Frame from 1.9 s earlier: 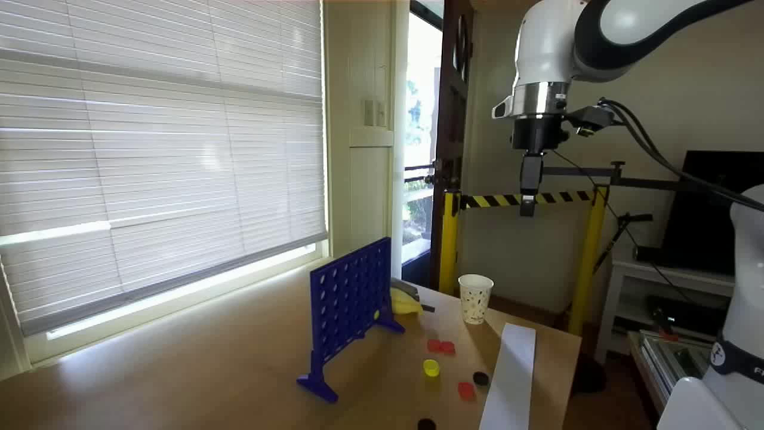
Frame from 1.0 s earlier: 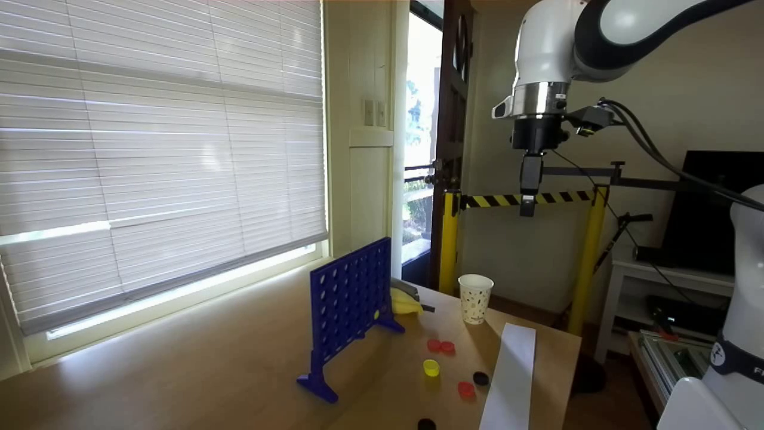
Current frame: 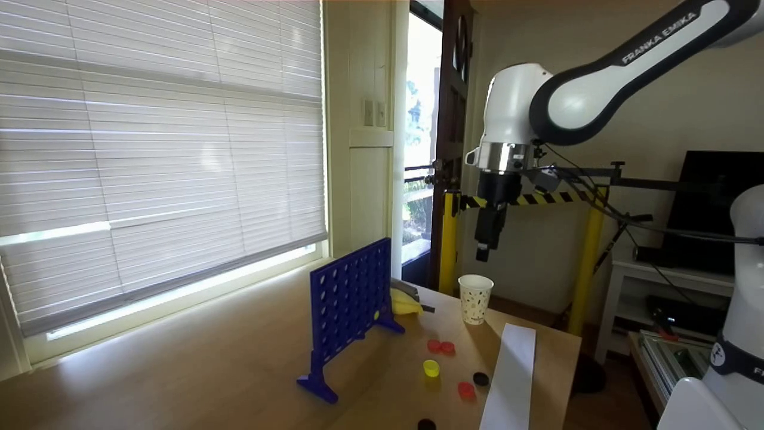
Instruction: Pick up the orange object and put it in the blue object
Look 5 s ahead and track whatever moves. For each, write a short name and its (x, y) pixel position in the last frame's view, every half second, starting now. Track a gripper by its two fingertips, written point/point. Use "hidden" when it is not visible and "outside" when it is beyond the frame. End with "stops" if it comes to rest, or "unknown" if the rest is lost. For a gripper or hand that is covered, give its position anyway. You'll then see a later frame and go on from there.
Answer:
gripper: (491, 247)/(482, 258) (471, 285)/(448, 294) (461, 296)/(435, 304) (451, 304)/(427, 314) (444, 322)/(423, 336) (442, 326)/(422, 341) (443, 329)/(424, 343) (441, 333)/(427, 344) (440, 335)/(429, 344) stops

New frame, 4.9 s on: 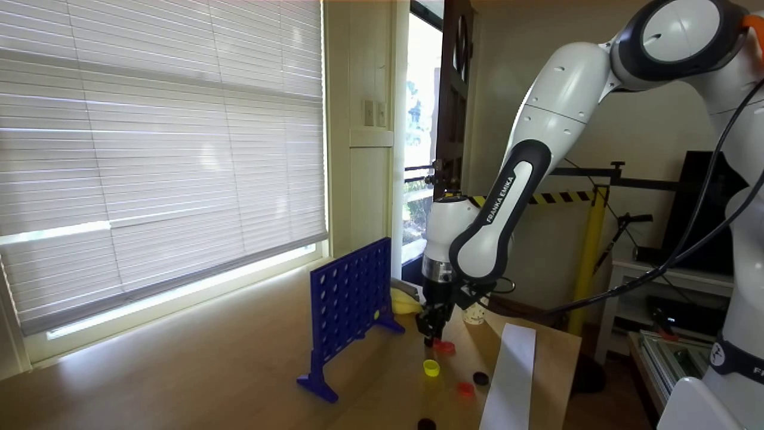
orange-red game disc: (434, 344) (426, 294) (426, 232) (420, 187) (417, 167) (420, 148) (417, 186) (417, 194) (415, 200) stops
gripper: (436, 338)/(429, 343) (427, 292)/(418, 295) (432, 234)/(424, 235) (418, 179)/(411, 178) (417, 173)/(411, 173) (419, 146)/(413, 145) (418, 186)/(411, 187) (416, 192)/(410, 193) (414, 197)/(408, 198) (414, 202)/(408, 203) (415, 203)/(409, 205)

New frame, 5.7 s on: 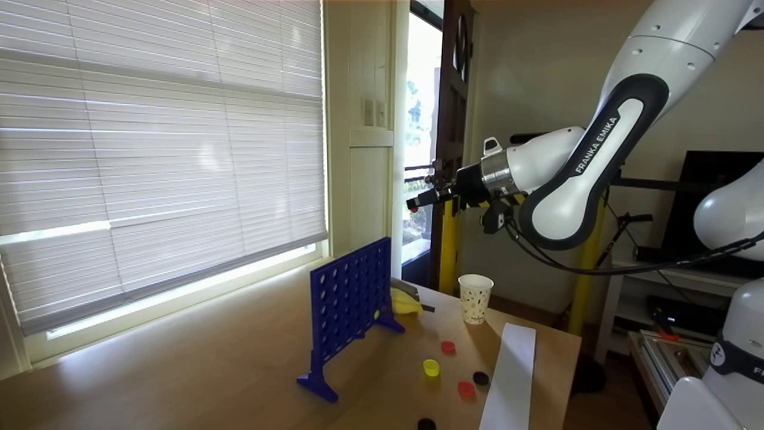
orange-red game disc: (414, 208) (412, 208) (410, 209) (408, 209) (406, 211) (407, 213) (404, 214) (401, 219) (397, 220) stops
gripper: (414, 204)/(408, 205) (415, 205)/(409, 207) (413, 208)/(406, 210) (407, 204)/(401, 206) (406, 207)/(400, 209) (407, 210)/(400, 212) (406, 211)/(400, 213) (403, 216)/(397, 219) (397, 218)/(391, 220) stops

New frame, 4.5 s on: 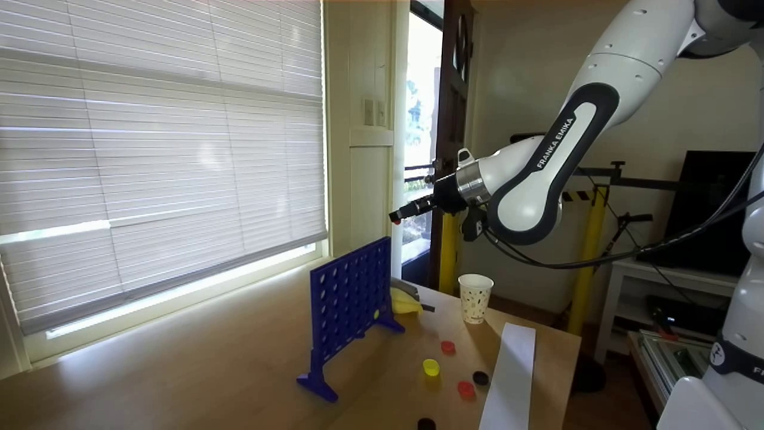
orange-red game disc: (398, 219) (395, 224) (388, 228) (383, 232) stops
gripper: (397, 216)/(391, 219) (395, 220)/(389, 222) (388, 223)/(381, 226) (383, 227)/(376, 230) (382, 228)/(375, 232) (383, 231)/(376, 234) (382, 233)/(376, 236) (387, 227)/(373, 234) (391, 211)/(373, 219) (396, 196)/(379, 202) (408, 193)/(394, 198)

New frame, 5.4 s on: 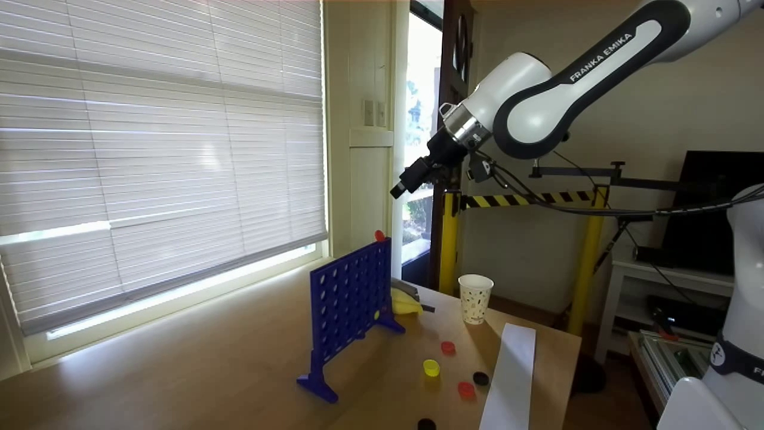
orange-red game disc: (380, 237) (380, 237) (380, 237) (380, 237) (380, 237) (380, 237) (380, 237) (381, 237) (384, 256) (386, 297) (386, 297)
gripper: (408, 190)/(393, 195) (389, 186)/(378, 193) (365, 196)/(361, 199) (358, 211)/(358, 211) (365, 221)/(365, 221) (367, 225)/(367, 225) (369, 231)/(369, 231) (371, 234)/(371, 234) (372, 235)/(372, 235) (366, 219)/(365, 219) (403, 168)/(395, 173)

